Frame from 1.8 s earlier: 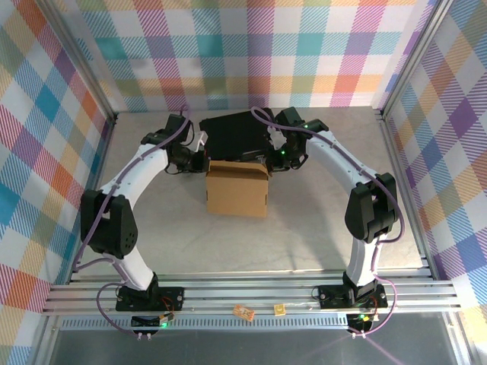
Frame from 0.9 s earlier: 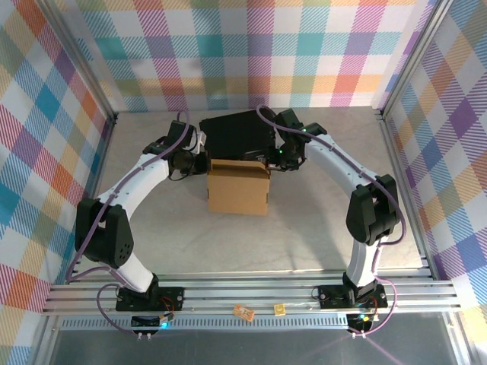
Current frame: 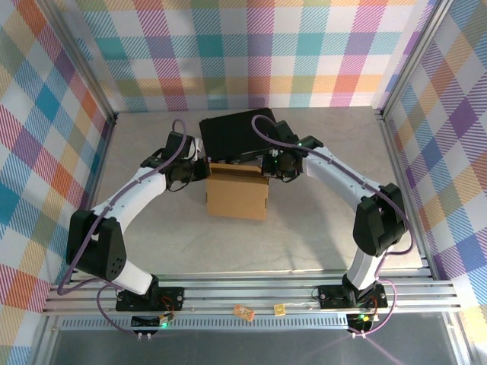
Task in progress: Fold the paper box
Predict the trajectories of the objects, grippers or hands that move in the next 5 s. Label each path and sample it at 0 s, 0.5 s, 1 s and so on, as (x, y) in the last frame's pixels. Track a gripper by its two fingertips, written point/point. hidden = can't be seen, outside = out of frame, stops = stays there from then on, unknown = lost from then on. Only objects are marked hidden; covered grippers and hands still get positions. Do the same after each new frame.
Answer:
robot's right gripper: (269, 173)/(269, 173) (269, 173)/(269, 173) (269, 174)/(269, 174) (265, 170)/(270, 171) (259, 168)/(273, 172) (253, 169)/(268, 192) (238, 165)/(247, 192) (235, 162)/(242, 187) (236, 169)/(241, 188) (238, 172)/(242, 185) (240, 173)/(243, 185)

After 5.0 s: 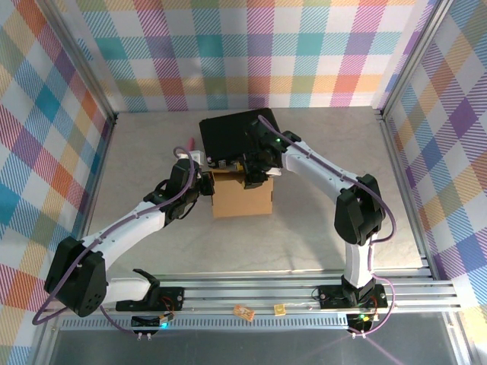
brown cardboard box: (242, 192) (243, 187) (245, 181) (247, 182) (249, 182) stops
robot's left gripper: (210, 176)/(211, 176) (211, 173)/(211, 173) (214, 171)/(214, 171) (215, 171)/(216, 171) (217, 172)/(217, 172) (221, 173)/(222, 173) (223, 173)/(223, 173) (223, 172)/(223, 172) (223, 174)/(224, 174) (223, 175)/(228, 174) (216, 183)/(227, 176)
robot's right gripper: (240, 173)/(243, 185) (245, 165)/(252, 189) (282, 162)/(285, 188) (271, 167)/(275, 193) (267, 172)/(269, 190) (268, 172)/(269, 186) (268, 172)/(268, 184) stops

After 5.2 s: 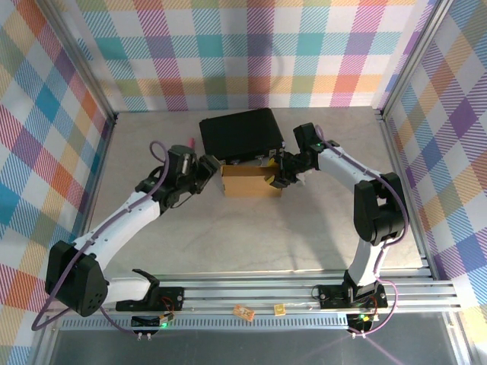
robot's left gripper: (207, 177)/(216, 165) (219, 177)/(220, 159) (223, 177)/(223, 166) (223, 180)/(222, 168) (222, 181)/(223, 157) (232, 189)/(234, 167) (230, 188)/(231, 173) (223, 185)/(223, 173) (216, 186)/(216, 174) (214, 185)/(214, 173) (217, 184)/(217, 169)
robot's right gripper: (268, 170)/(268, 182) (267, 170)/(267, 181) (267, 169)/(267, 181) (267, 170)/(267, 181) (267, 170)/(267, 181) (267, 170)/(267, 181) (268, 169)/(268, 183) (283, 151)/(287, 176) (283, 155)/(293, 162) (282, 170)/(289, 164) (278, 169)/(284, 160)

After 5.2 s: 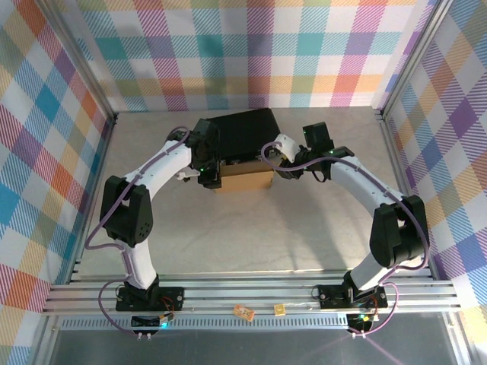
robot's right gripper: (277, 168)/(282, 160) (277, 179)/(282, 169) (276, 170)/(280, 162) (273, 166)/(273, 165) (273, 167)/(273, 167) (271, 166)/(271, 166) (270, 165)/(270, 165) (269, 163)/(269, 163) (268, 162)/(268, 162) (268, 163)/(268, 163) (264, 165)/(267, 163)

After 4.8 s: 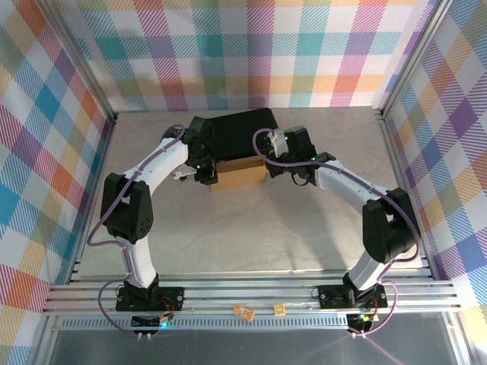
brown cardboard box: (238, 173) (239, 172) (240, 172) (240, 172) (241, 172) (241, 171) (240, 169) (239, 167) (240, 169) (244, 182) (248, 196)
robot's left gripper: (216, 181)/(215, 171) (216, 180)/(216, 171) (217, 179)/(217, 169) (217, 179)/(217, 169) (217, 178)/(217, 169) (217, 178)/(216, 168) (216, 176)/(216, 163) (214, 176)/(215, 161) (199, 162)/(205, 146) (206, 170)/(213, 163) (206, 187)/(212, 182)
robot's right gripper: (265, 162)/(265, 162) (257, 175)/(268, 170) (271, 160)/(278, 166) (269, 153)/(276, 164) (266, 159)/(274, 169) (267, 165)/(272, 171) (268, 165)/(270, 169) (267, 158)/(270, 162) (267, 157)/(269, 162) (278, 173)/(285, 178) (271, 210)/(271, 210)

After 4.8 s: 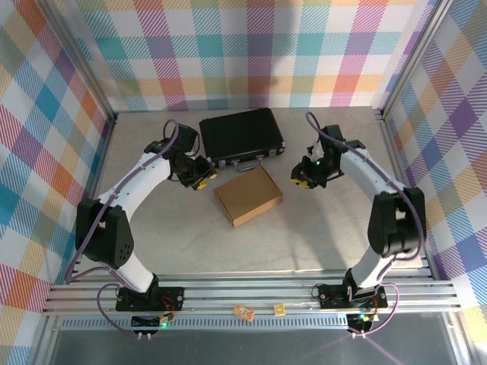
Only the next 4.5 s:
robot's left gripper: (205, 183)/(213, 177) (209, 188)/(215, 184) (212, 190)/(218, 186) (213, 187)/(217, 184) (211, 185)/(214, 183) (204, 187)/(217, 178) (150, 164)/(173, 145) (138, 208)/(165, 201) (149, 184)/(175, 180) (149, 184)/(175, 180)
robot's right gripper: (291, 181)/(295, 184) (251, 229)/(251, 229) (240, 224)/(240, 224) (233, 220)/(233, 220) (232, 217)/(232, 217) (267, 199)/(273, 214) (329, 150)/(357, 162) (321, 191)/(347, 191) (322, 180)/(347, 180) (321, 175)/(346, 175)

